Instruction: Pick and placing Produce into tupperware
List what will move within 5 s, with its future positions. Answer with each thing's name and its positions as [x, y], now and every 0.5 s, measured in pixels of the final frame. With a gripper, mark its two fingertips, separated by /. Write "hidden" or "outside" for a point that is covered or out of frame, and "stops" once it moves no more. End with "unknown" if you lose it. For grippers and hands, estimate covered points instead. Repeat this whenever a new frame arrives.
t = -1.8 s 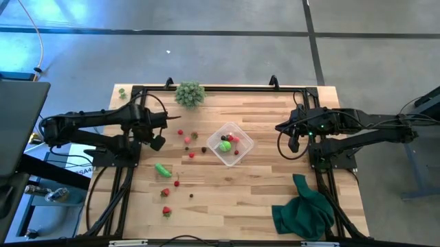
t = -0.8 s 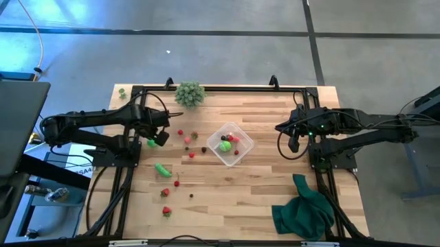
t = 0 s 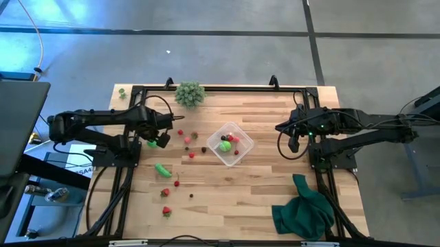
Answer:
green toy pepper: [152, 142] [152, 142] [152, 142] [152, 142] hidden [157, 138] [157, 138] [157, 137] [157, 136] stops
robot's left gripper: [150, 137]/[151, 138] [148, 138]/[153, 140] [148, 138]/[153, 141] [147, 140]/[153, 143] [152, 142]/[158, 145] [151, 137]/[158, 140] [153, 133]/[161, 137] [152, 133]/[160, 137] [153, 133]/[162, 137] stops

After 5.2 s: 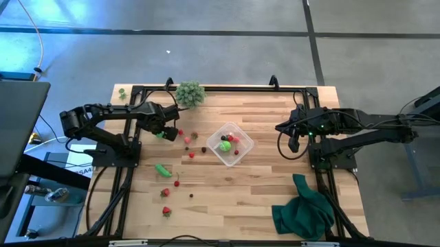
green toy pepper: [160, 134] [161, 134] [161, 134] [161, 134] [162, 134] [164, 134] [172, 131] [178, 129] [199, 124] [221, 132] [231, 140]
robot's left gripper: [155, 131]/[165, 136] [157, 133]/[167, 137] [157, 133]/[166, 136] [158, 133]/[166, 136] [159, 131]/[166, 137] [161, 131]/[165, 139] [168, 134]/[171, 143] [179, 129]/[181, 137] [201, 118]/[201, 127] [231, 131]/[228, 140] [236, 142]/[233, 151]

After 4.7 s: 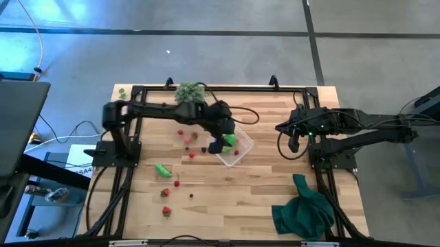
green toy pepper: [230, 139] [231, 141] [231, 143] [232, 145] [233, 146] stops
robot's left gripper: [234, 137]/[232, 147] [236, 141]/[233, 150] [234, 139]/[232, 149] [232, 141]/[229, 150] [232, 140]/[229, 151] [223, 139]/[220, 151] [189, 130]/[187, 141] [191, 137]/[187, 144] [195, 129]/[190, 135] [198, 130]/[192, 135] [197, 133]/[190, 138]

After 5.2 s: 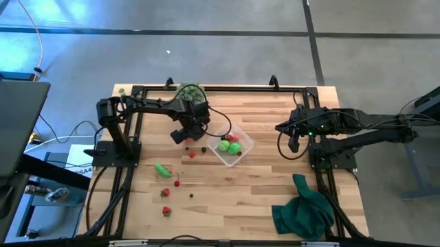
robot's left gripper: [198, 133]/[192, 137] [197, 135]/[191, 139] [197, 134]/[191, 138] [196, 134]/[191, 138] [197, 135]/[192, 139] [199, 134]/[195, 138] [215, 125]/[211, 130] [234, 135]/[230, 140] [231, 138]/[227, 142] stops

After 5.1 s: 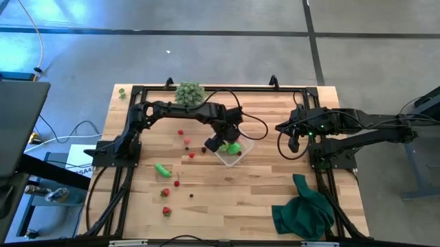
robot's left gripper: [231, 137]/[225, 144] [227, 131]/[220, 139] [215, 126]/[208, 134] [192, 123]/[187, 132] [183, 126]/[179, 135] [184, 128]/[179, 136] [184, 128]/[179, 135] [183, 131]/[180, 136] stops

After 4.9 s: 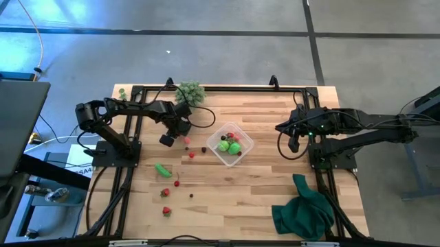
small red berry: hidden hidden [203, 117] [223, 129] hidden hidden hidden hidden [219, 141] stops
robot's left gripper: [182, 132]/[179, 136] [184, 129]/[182, 133] [207, 116]/[205, 121] [225, 128]/[223, 133] [226, 137]/[224, 141] [225, 138]/[223, 142] [225, 139]/[223, 143] [226, 138]/[222, 145] [223, 128]/[219, 136] [197, 129]/[194, 136] [188, 133]/[187, 139]

